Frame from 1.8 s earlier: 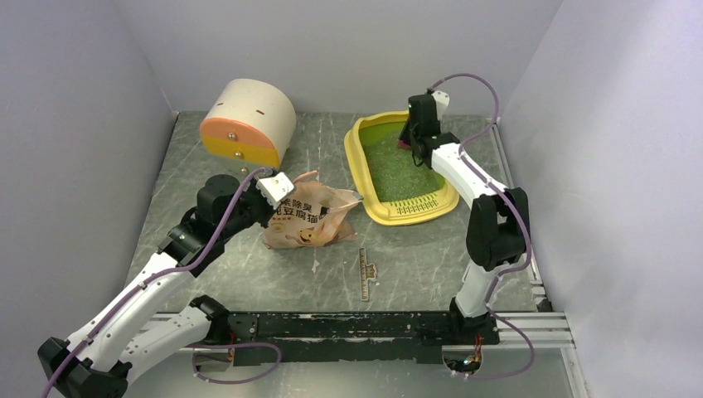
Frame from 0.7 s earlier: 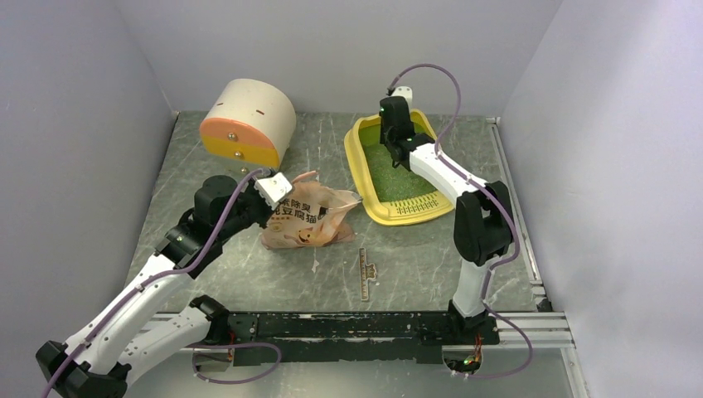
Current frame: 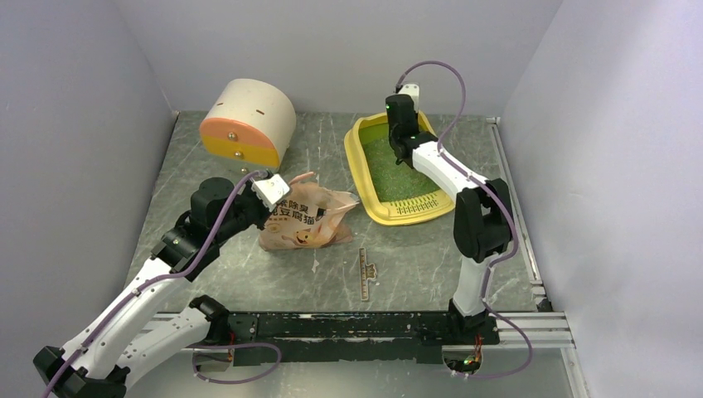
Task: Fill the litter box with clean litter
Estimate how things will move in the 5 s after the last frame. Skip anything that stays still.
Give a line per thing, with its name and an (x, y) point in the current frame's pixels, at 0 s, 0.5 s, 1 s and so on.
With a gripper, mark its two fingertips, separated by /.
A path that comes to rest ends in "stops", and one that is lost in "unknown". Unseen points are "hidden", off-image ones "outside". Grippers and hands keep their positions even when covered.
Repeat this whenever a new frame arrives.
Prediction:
magenta plastic scoop: hidden hidden hidden (378, 143) hidden (390, 140) (397, 136) (406, 143) (401, 146) (384, 169) (371, 192)
robot's right gripper: (400, 128)/(407, 129) (386, 135)/(393, 135) (388, 127)/(396, 127) (376, 142)/(383, 143) (391, 136)/(398, 137) (395, 137)/(402, 138) (388, 134)/(396, 135) (410, 132)/(417, 133) (411, 134)/(419, 135) (391, 168)/(397, 169) (384, 186)/(390, 186)

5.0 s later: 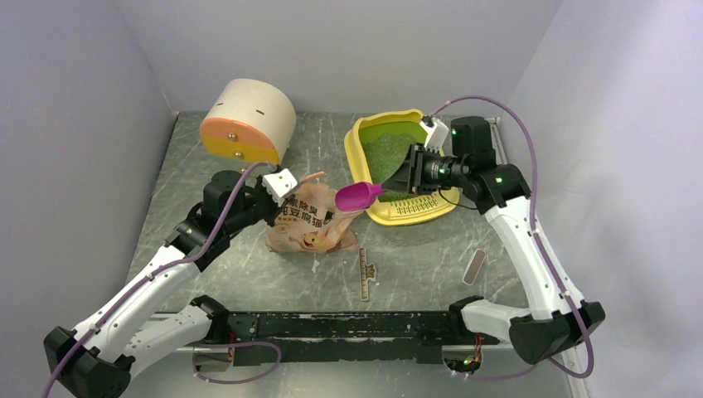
magenta plastic scoop: (371, 192) (349, 207) hidden hidden hidden hidden hidden hidden hidden (332, 198) (343, 196)
peach cat litter bag: (312, 218) (313, 219) (312, 221) (307, 223) (304, 224) (306, 222) (302, 224) (299, 221) (296, 219) (304, 216) (310, 213)
robot's left gripper: (295, 195)/(295, 195) (298, 197)/(299, 197) (300, 198)/(300, 198) (302, 202)/(302, 202) (303, 201)/(304, 201) (303, 200)/(303, 200) (309, 201)/(309, 202) (313, 197)/(314, 197) (312, 192)/(313, 192) (304, 186)/(305, 187) (298, 191)/(299, 191)
robot's right gripper: (384, 186)/(389, 186) (354, 199)/(360, 199) (336, 213)/(342, 213) (319, 218)/(324, 220) (312, 214)/(315, 217) (320, 204)/(326, 207) (305, 218)/(310, 221) (298, 213)/(301, 217) (304, 200)/(306, 205) (325, 189)/(325, 194) (356, 187)/(357, 193)

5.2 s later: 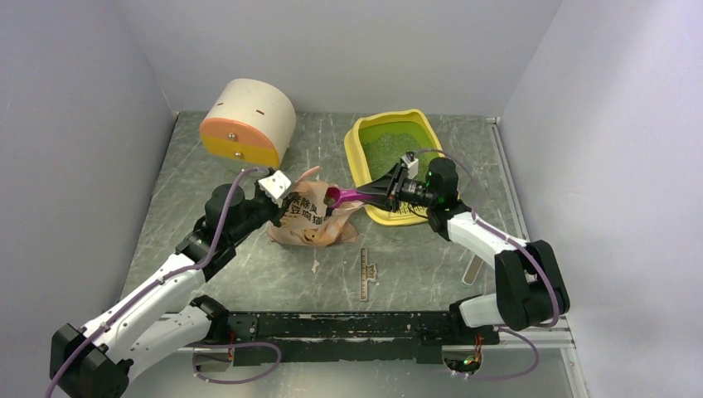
magenta plastic scoop: (349, 196) (355, 192) (353, 193) (356, 194) (358, 191) (361, 189) (370, 184) (385, 177) (413, 165) (418, 154) (415, 144)
robot's right gripper: (358, 190)/(358, 195) (368, 186)/(369, 191) (362, 189)/(362, 194) (371, 187)/(371, 192) (378, 186)/(377, 191) (385, 185)/(385, 189) (394, 184)/(393, 189) (411, 177)/(410, 182) (436, 167)/(435, 173) (433, 155)/(434, 160) (417, 142)/(420, 147)

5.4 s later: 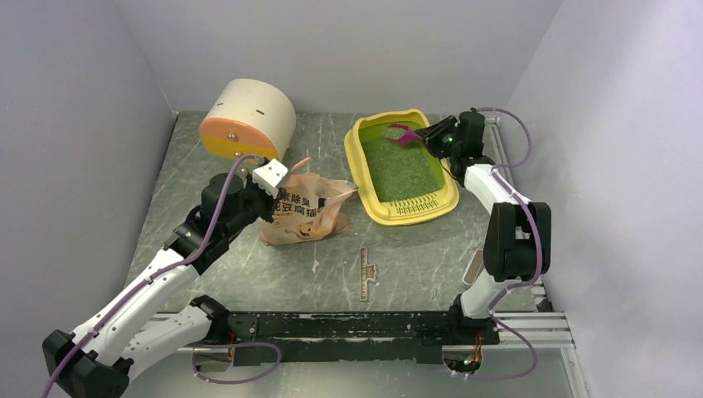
magenta plastic scoop: (412, 135) (415, 145) (437, 178) (439, 165) (432, 163) (437, 180) (445, 215) (464, 232) (482, 224) (475, 223) (469, 221)
robot's left gripper: (285, 189)/(285, 189) (284, 189)/(285, 189) (284, 190)/(285, 190) (285, 190)/(285, 190) (284, 190)/(285, 191) (280, 193)/(281, 194) (285, 198)/(285, 199) (286, 203)/(286, 203) (287, 205)/(287, 205) stops
robot's right gripper: (416, 132)/(420, 137) (420, 143)/(424, 148) (445, 176)/(450, 180) (444, 162)/(451, 165) (436, 158)/(444, 160) (445, 180)/(452, 183) (455, 218)/(460, 222) (471, 233)/(476, 239) (489, 223)/(493, 231) (478, 222)/(481, 229) (470, 222)/(472, 229)

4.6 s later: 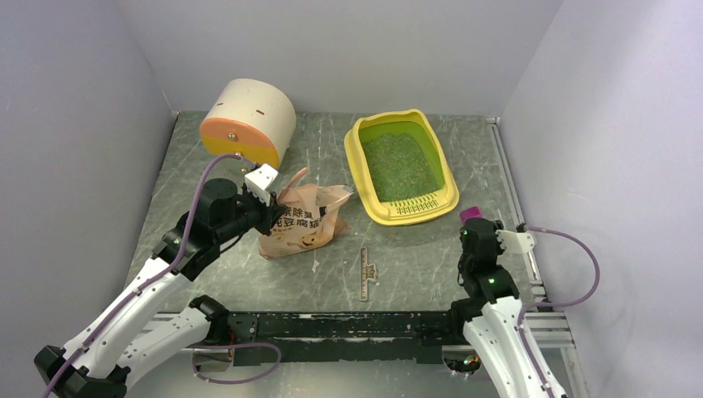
magenta plastic scoop: (473, 223) (468, 221) (467, 221) (451, 232) (444, 234) stops
robot's left gripper: (287, 206)/(288, 207) (287, 209)/(288, 209) (287, 209)/(288, 210) (287, 209)/(288, 210) (289, 210)/(289, 210) (287, 211)/(288, 211) (288, 211)/(288, 212) (290, 209)/(290, 209) (261, 184)/(281, 200) (274, 190)/(287, 205) (279, 196)/(279, 196)
robot's right gripper: (475, 222)/(478, 229) (470, 222)/(472, 229) (466, 225)/(469, 235) (466, 227)/(473, 245) (426, 183)/(442, 185) (361, 213)/(369, 186) (338, 221)/(338, 192) (333, 211)/(332, 210) (342, 212)/(342, 212) (342, 213)/(342, 213) (349, 211)/(350, 210)

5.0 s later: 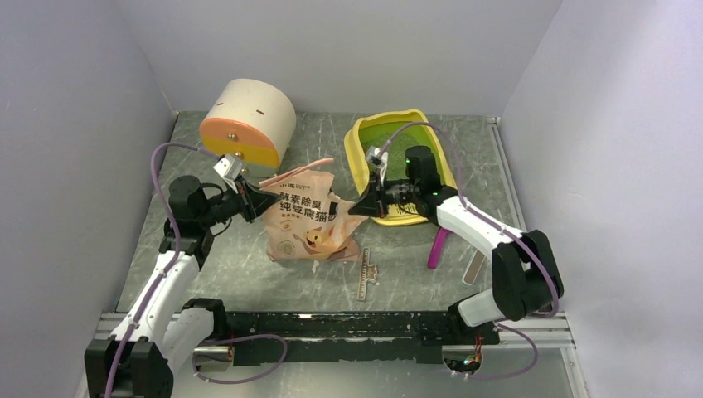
robot's right gripper: (349, 211)/(349, 210) (349, 210)/(355, 187) (329, 215)/(332, 187) (318, 212)/(319, 203) (327, 217)/(330, 202) (326, 214)/(326, 212) (332, 219)/(333, 215) (332, 214)/(332, 214) (332, 215)/(332, 215) (331, 209)/(334, 210) (351, 224)/(359, 216)

